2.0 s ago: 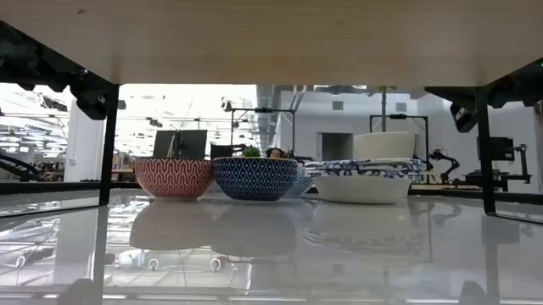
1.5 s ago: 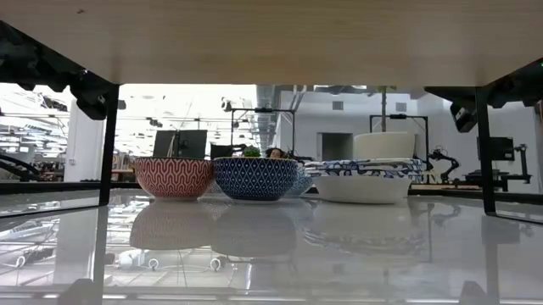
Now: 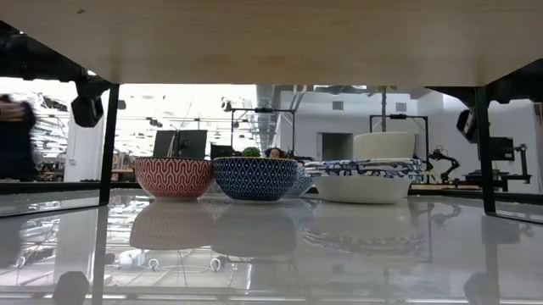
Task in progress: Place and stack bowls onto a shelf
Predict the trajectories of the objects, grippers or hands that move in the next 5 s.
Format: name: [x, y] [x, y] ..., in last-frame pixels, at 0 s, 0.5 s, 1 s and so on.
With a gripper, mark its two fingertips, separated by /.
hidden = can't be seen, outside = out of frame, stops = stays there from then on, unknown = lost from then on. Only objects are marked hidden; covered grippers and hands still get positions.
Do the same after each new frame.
red patterned bowl: [174, 178] [174, 178] [174, 178] [174, 178] [174, 178] [171, 178] [165, 178] [160, 178] stops
navy patterned bowl: [255, 179] [255, 179] [255, 179] [255, 179] [255, 179] [252, 179] [246, 179] [237, 179] stops
blue-rimmed white paper bowl: [364, 175] [364, 175] [364, 175] [364, 175] [362, 175] [356, 173] [347, 169] [337, 151] [345, 138] [357, 121] hidden
blue-rimmed white paper bowl: [364, 180] [364, 180] [364, 180] [364, 180] [362, 180] [355, 179] [344, 177] [337, 176] [340, 180] stops
blue-rimmed white paper bowl: [363, 184] [363, 184] [363, 184] [363, 184] [362, 184] [356, 184] [346, 184] [340, 184] [340, 184] stops
blue-rimmed white paper bowl: [363, 186] [363, 186] [363, 186] [363, 186] [362, 186] [356, 186] [346, 186] [340, 186] [340, 186] stops
left gripper: [144, 76]/[137, 76] [143, 86]/[138, 87] [144, 59]/[139, 59] [144, 51]/[139, 51] [143, 54]/[138, 54] [142, 56]/[137, 56] [142, 58]/[137, 58] [142, 59]/[137, 59] [141, 62]/[136, 62] stops
right gripper: [423, 86]/[428, 87] [425, 77]/[433, 80] [421, 98]/[433, 107] [406, 132]/[424, 141] [393, 156]/[416, 166] [387, 157]/[408, 165] [379, 150]/[398, 156] [373, 134]/[379, 136] [376, 110]/[380, 112] [383, 87]/[387, 89] outside

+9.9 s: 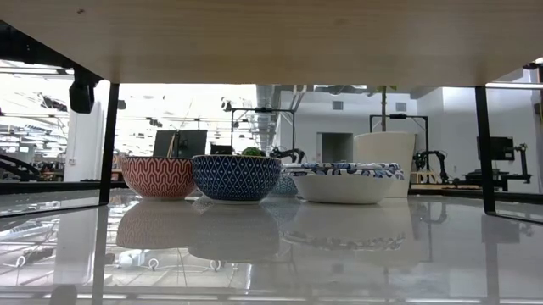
blue-rimmed white paper bowl: [342, 180] [342, 180] [342, 180] [342, 180] [342, 180] [342, 180] [342, 180] [342, 180] [341, 179] [339, 173] [328, 149]
left gripper: [141, 69]/[136, 69] [142, 69]/[136, 69] [143, 68]/[137, 68] [141, 76]/[137, 77] [140, 85]/[136, 85] [139, 92]/[135, 93] [138, 95]/[134, 95] stops
right gripper: outside outside outside outside outside [379, 147]/[393, 150] [371, 154]/[384, 158] [367, 161]/[378, 165] [371, 166]/[379, 169] [369, 159]/[373, 160] [353, 129]/[357, 130]

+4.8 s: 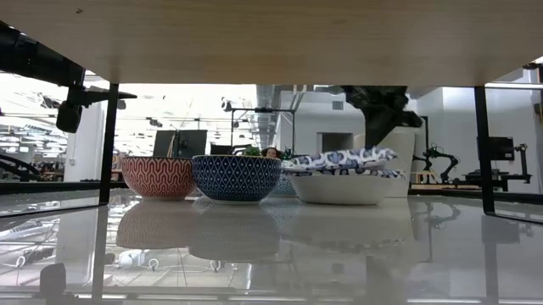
blue-rimmed white paper bowl: [339, 168] [311, 122] hidden hidden hidden hidden hidden hidden hidden hidden hidden
right gripper: [366, 151]/[369, 152] [334, 97]/[339, 97] outside outside outside outside outside outside outside outside outside

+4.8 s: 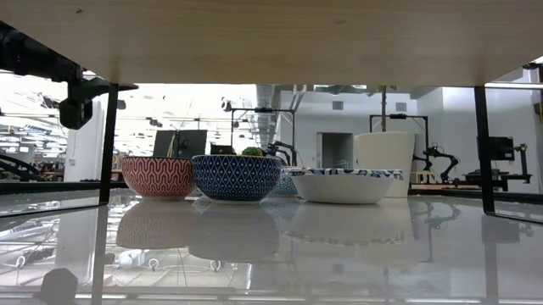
left gripper: [139, 86]/[135, 87] [139, 87]/[135, 88] [139, 87]/[135, 88] [139, 88]/[135, 88] [139, 89]/[135, 89] [139, 89]/[135, 89] [139, 88]/[135, 88] outside outside [138, 53]/[133, 53] [133, 59]/[128, 59]
right gripper: outside outside outside outside outside outside outside outside outside [381, 140]/[398, 144] [382, 165]/[398, 169]

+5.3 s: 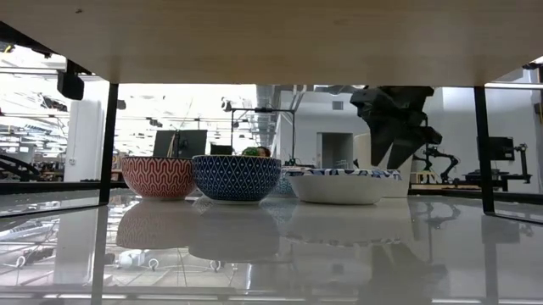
navy patterned bowl: [237, 179] [230, 178] [224, 178] [223, 178] [223, 178] [223, 178] [223, 178] [222, 178] [216, 178] stops
blue-rimmed white paper bowl: [341, 185] [332, 183] [328, 183] [328, 183] [328, 183] [328, 183] [328, 183] [326, 183] [324, 182] [322, 164] hidden
blue-rimmed white paper bowl: [341, 186] [332, 186] [328, 186] stops
right gripper: [373, 166]/[389, 172] [370, 162]/[381, 169] [372, 163]/[378, 165] [370, 160]/[380, 165] [369, 161]/[382, 167] [368, 165]/[382, 170] [367, 169]/[381, 172] [367, 171]/[374, 172] [371, 169]/[374, 170] [363, 150]/[367, 151] outside

